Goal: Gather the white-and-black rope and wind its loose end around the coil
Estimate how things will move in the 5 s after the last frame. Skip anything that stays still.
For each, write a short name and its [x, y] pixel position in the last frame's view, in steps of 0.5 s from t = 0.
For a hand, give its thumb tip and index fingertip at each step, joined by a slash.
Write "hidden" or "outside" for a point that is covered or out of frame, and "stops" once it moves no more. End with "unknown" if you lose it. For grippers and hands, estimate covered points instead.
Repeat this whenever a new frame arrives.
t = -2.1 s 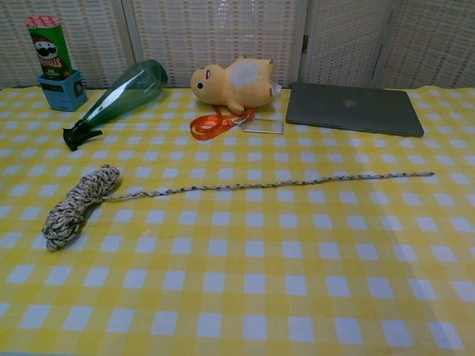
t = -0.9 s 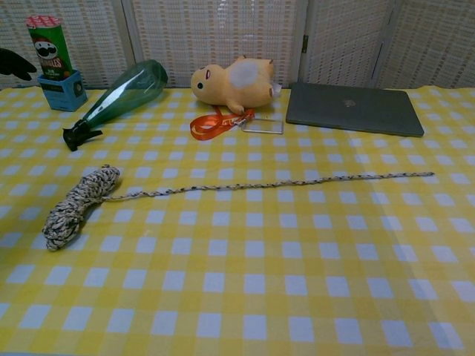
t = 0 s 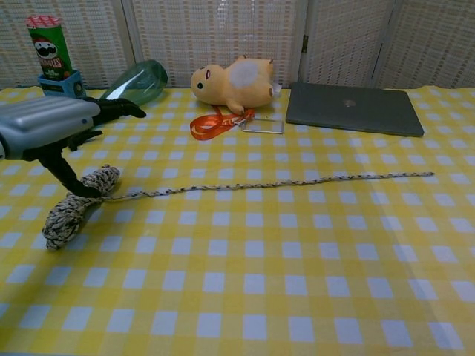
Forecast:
white-and-black coiled rope: [143, 197] [143, 197] [140, 194] [136, 195] [135, 195] [137, 191] [143, 176] [142, 158] [138, 156] [138, 161] [138, 162]
left robot hand: [101, 194]/[145, 116] [85, 216]/[125, 145] [52, 205]/[84, 136] [50, 203]/[72, 157] [54, 205]/[66, 179] [60, 200]/[68, 179] [74, 178]/[78, 157] [77, 154]/[81, 131] [70, 154]/[75, 131] [70, 159]/[75, 136] [71, 161]/[75, 137]
right robot hand: outside outside outside outside outside outside outside outside [381, 160]/[370, 145] [369, 181]/[361, 169] [362, 183]/[355, 173]

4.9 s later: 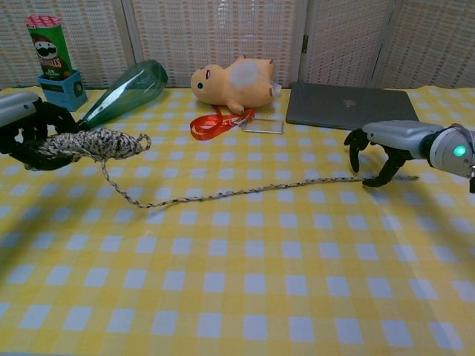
white-and-black coiled rope: [139, 161] [137, 163] [137, 164] [137, 153] [148, 129] [187, 106] [239, 92] [262, 59] [218, 9] [166, 4] [153, 15]
left robot hand: [72, 160]/[76, 136] [70, 162]/[75, 138] [70, 163]/[74, 139] [71, 152]/[74, 129] [87, 128]/[89, 103] [133, 110]/[135, 83] [203, 106]/[206, 74] [230, 78]/[223, 36] [197, 25]/[183, 6] [151, 3]/[139, 0] [130, 11]/[123, 2]
right robot hand: [363, 182]/[356, 172] [359, 183]/[354, 176] [357, 182]/[357, 178] [358, 172]/[359, 169] [342, 124]/[343, 121] [288, 26]/[286, 26] outside outside [316, 27]/[317, 22] [333, 89]/[333, 84] [321, 124]/[320, 119]

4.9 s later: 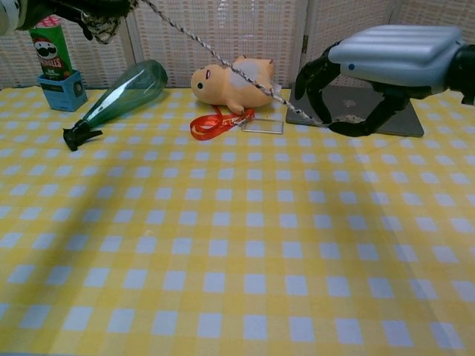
white-and-black coiled rope: [151, 12] [165, 36] [182, 41] [207, 46] [201, 28] [163, 9] [135, 3] [131, 4] [142, 10] [147, 16] [138, 21]
left robot hand: [130, 6]/[123, 0] [134, 44]/[125, 13] [158, 63]/[153, 32] [183, 72]/[179, 36] [193, 51]/[183, 20] [163, 20]/[149, 0] [130, 7]/[120, 0] [125, 10]/[116, 0] [128, 15]/[119, 0] [130, 21]/[121, 0] [123, 28]/[114, 0]
right robot hand: [329, 127]/[328, 122] [272, 102]/[271, 97] outside outside outside [288, 11]/[288, 10] [314, 60]/[314, 55] [308, 82]/[308, 78] [288, 86]/[288, 81] [273, 90]/[272, 85] [305, 97]/[264, 34]

